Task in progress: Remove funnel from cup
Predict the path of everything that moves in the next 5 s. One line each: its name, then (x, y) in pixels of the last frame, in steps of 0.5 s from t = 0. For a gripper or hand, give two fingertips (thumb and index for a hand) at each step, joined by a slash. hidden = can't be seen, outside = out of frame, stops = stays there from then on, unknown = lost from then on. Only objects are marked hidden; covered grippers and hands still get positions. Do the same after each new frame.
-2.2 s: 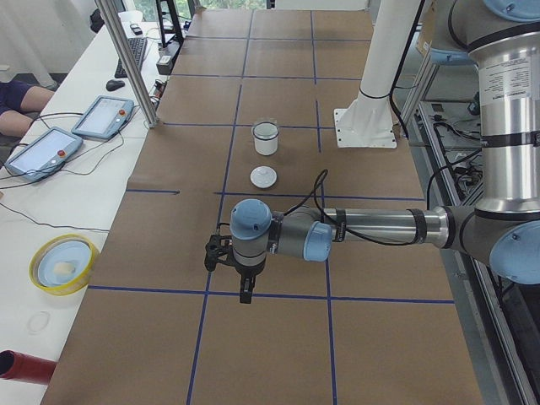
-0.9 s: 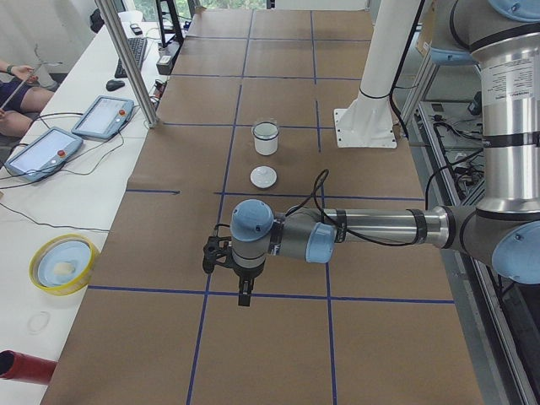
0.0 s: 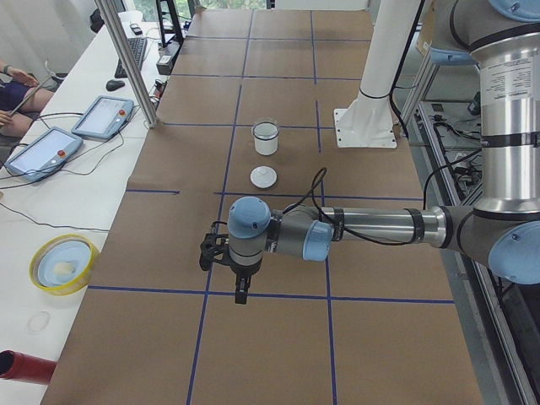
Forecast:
clear funnel: (266, 130) hidden hidden (266, 130) (266, 130) (266, 130) (266, 130) (267, 126) (269, 123) (269, 119) (247, 106)
hand on the right: (34, 78)/(38, 84) (24, 82)/(27, 90) (18, 85)/(20, 94) stops
hand on the left: (10, 114)/(12, 121) (10, 108)/(11, 114) (11, 104)/(11, 109) (13, 104)/(14, 109) (15, 103)/(17, 108) (18, 103)/(19, 108) (19, 103)/(20, 108) (17, 102)/(18, 107) (15, 100)/(16, 106) (13, 99)/(14, 105) outside
robot's left gripper: (241, 298)/(246, 267) (222, 262)/(227, 233) (215, 177)/(221, 155) (236, 136)/(240, 119) (253, 130)/(255, 115) (263, 124)/(263, 110) (268, 125)/(268, 115) (269, 125)/(269, 122) (269, 122)/(269, 121) (271, 112)/(271, 111) (249, 98)/(249, 97)

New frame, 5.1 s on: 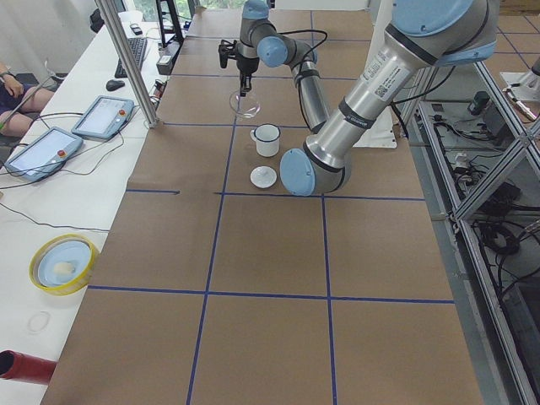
clear funnel: (245, 105) (217, 124) (198, 141) (199, 153) stops
hand on the right: (18, 85)/(19, 95) (29, 83)/(33, 91) (38, 82)/(43, 89) (40, 85)/(44, 91) (42, 87)/(45, 94) (45, 88)/(48, 95) (33, 86)/(34, 94) (22, 85)/(22, 94) (21, 88)/(21, 96) (16, 89)/(15, 97) (15, 89)/(15, 98)
hand on the left: outside outside outside outside outside outside outside (17, 125)/(19, 130) (40, 106)/(40, 112) (45, 100)/(46, 105) (41, 99)/(43, 105)
robot's left gripper: (244, 97)/(244, 96) (207, 110)/(206, 109) (189, 133)/(188, 132) (191, 144)/(191, 143) (194, 149)/(193, 148) (200, 157)/(191, 141) (207, 150)/(198, 131) (228, 148)/(221, 129) (242, 161)/(240, 144) (249, 173)/(248, 156) (254, 178)/(254, 162)

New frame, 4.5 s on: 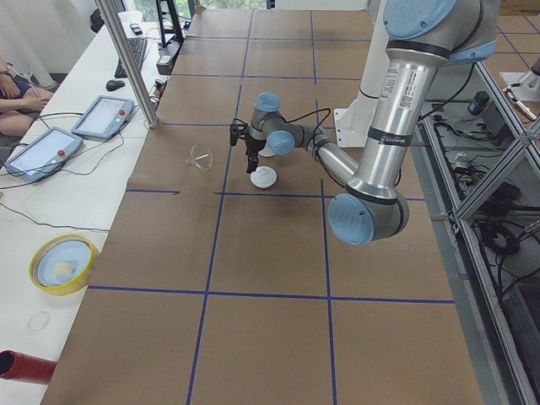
white round lid: (263, 176) (263, 176) (263, 176) (263, 176) (263, 176) (263, 176) (264, 177) (264, 176) (266, 164) (269, 152) (268, 142)
hand on the right: (16, 89)/(15, 97) (15, 89)/(15, 98) (16, 89)/(16, 98) (20, 89)/(22, 98) (25, 89)/(29, 97) (26, 88)/(30, 96) (20, 87)/(22, 95) (15, 85)/(15, 93) (20, 82)/(21, 90) (24, 79)/(26, 86) (25, 78)/(27, 85)
hand on the left: (45, 100)/(46, 105) (41, 99)/(43, 105) (38, 99)/(41, 105) outside outside outside outside outside outside (3, 109)/(5, 113) (7, 108)/(9, 112)
robot's left gripper: (249, 172)/(248, 156) (254, 178)/(254, 162) (259, 177)/(258, 164) (259, 176)/(259, 167) (260, 176)/(260, 168) (261, 176)/(261, 168) (262, 176)/(262, 168) (263, 178)/(262, 171) (264, 173)/(264, 167) (267, 155)/(267, 149) (269, 131)/(268, 125)

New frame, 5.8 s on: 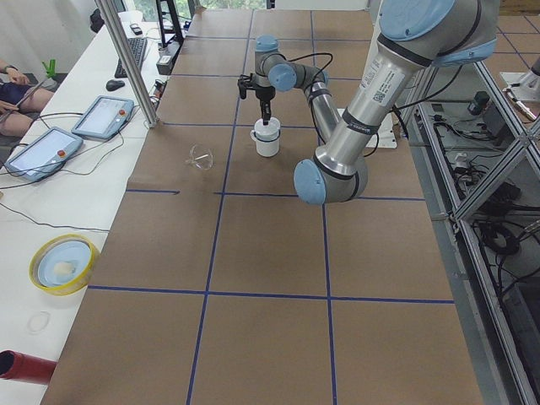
hand on the left: (14, 106)/(17, 111) (29, 102)/(31, 108) (41, 98)/(43, 105) (42, 97)/(44, 104) (28, 97)/(29, 103) (19, 99)/(21, 106) (22, 100)/(24, 108) (25, 100)/(27, 108) (19, 96)/(22, 103) (28, 101)/(30, 108) (34, 105)/(36, 112)
robot's left gripper: (266, 125)/(265, 120) (264, 127)/(263, 122) (265, 128)/(264, 123) (265, 128)/(264, 123) (265, 128)/(264, 123) (265, 130)/(263, 119) (265, 129)/(263, 115) (254, 129)/(253, 113) (223, 156)/(227, 138) (198, 231)/(210, 208) (225, 294)/(237, 266)

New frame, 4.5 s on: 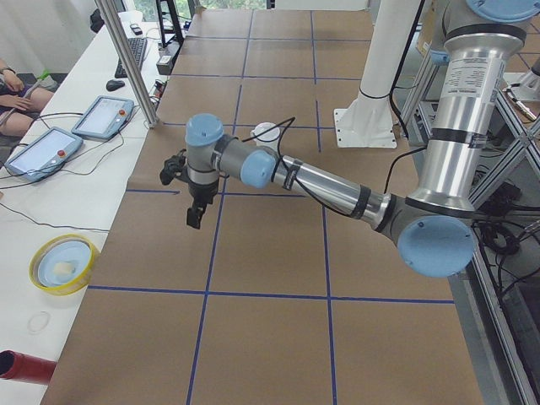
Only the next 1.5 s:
hand on the left: (28, 101)/(30, 108) (34, 105)/(35, 112) (37, 106)/(39, 113) (39, 104)/(41, 111)
robot's left gripper: (197, 228)/(209, 205) (225, 293)/(236, 265) (235, 303)/(244, 274) (238, 304)/(245, 273)

